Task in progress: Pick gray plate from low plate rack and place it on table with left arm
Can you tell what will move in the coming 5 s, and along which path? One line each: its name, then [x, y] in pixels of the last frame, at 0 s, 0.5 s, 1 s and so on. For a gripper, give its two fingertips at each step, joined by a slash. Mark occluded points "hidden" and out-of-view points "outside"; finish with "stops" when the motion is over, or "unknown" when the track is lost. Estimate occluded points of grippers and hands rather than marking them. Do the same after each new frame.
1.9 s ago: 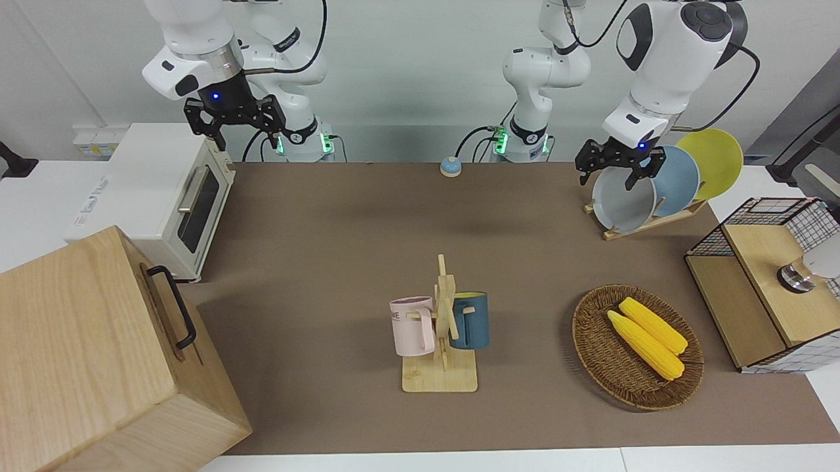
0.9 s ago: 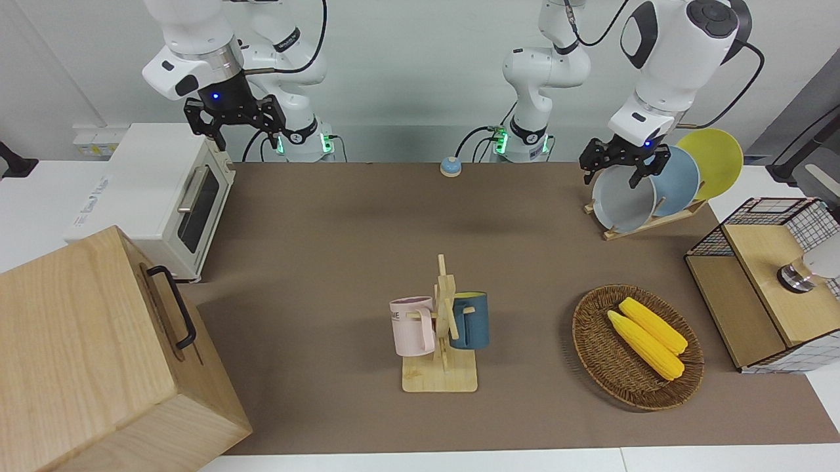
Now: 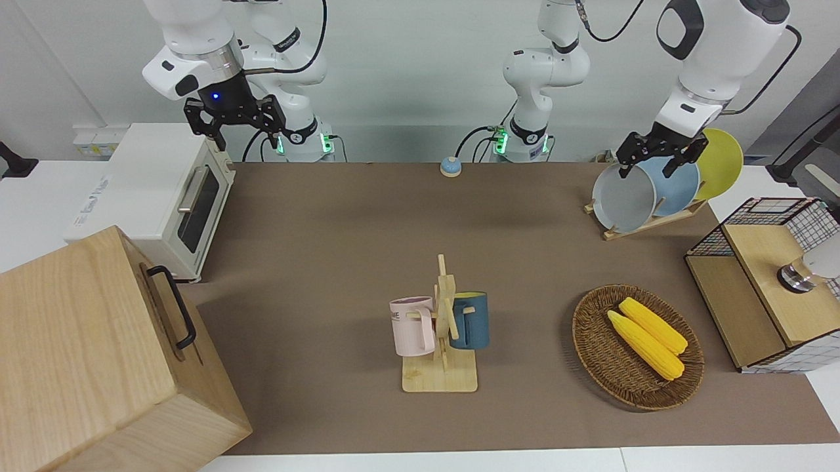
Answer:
gray plate: [623, 198] [623, 198] [623, 198] [623, 198] [623, 198] [623, 198] [623, 198] [623, 197] [622, 197] [625, 192] [635, 178]
robot's left gripper: [624, 176]/[664, 175] [644, 173]/[684, 170] [642, 168]/[680, 164] [629, 169]/[665, 165] [626, 178]/[661, 173] [618, 187]/[651, 183] [617, 188]/[649, 184] [623, 189]/[639, 188] [631, 188]/[634, 188] [632, 188]/[635, 188] [645, 175]/[648, 175]

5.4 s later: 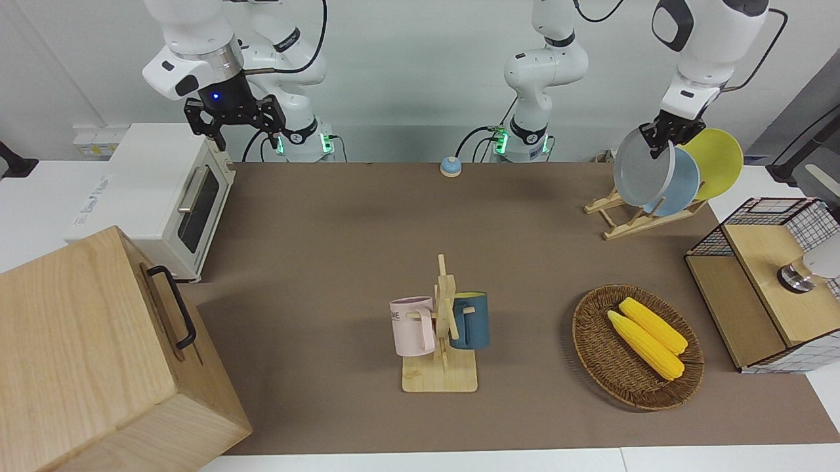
gray plate: [643, 167] [646, 155] [623, 155] [599, 155] [574, 162] [555, 172] [536, 185] [527, 193] [525, 198] stops
robot's left gripper: [655, 156]/[658, 155] [657, 145]/[661, 145] [641, 143]/[645, 143] [613, 146]/[616, 146] [586, 156]/[588, 157] [568, 168]/[570, 168] [547, 180]/[550, 181] [538, 190]/[541, 190] [537, 194]/[539, 194] [537, 196]/[539, 196] [530, 192]/[550, 198]

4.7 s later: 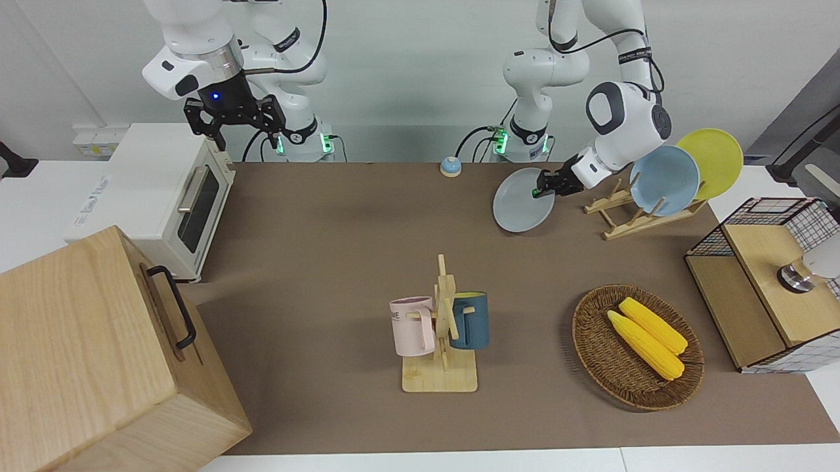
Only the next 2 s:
gray plate: [524, 201] [531, 203] [530, 216] stops
robot's left gripper: [534, 195]/[542, 197] [531, 191]/[555, 198] [543, 193]/[571, 199] [565, 183]/[597, 190] [578, 171]/[617, 175]

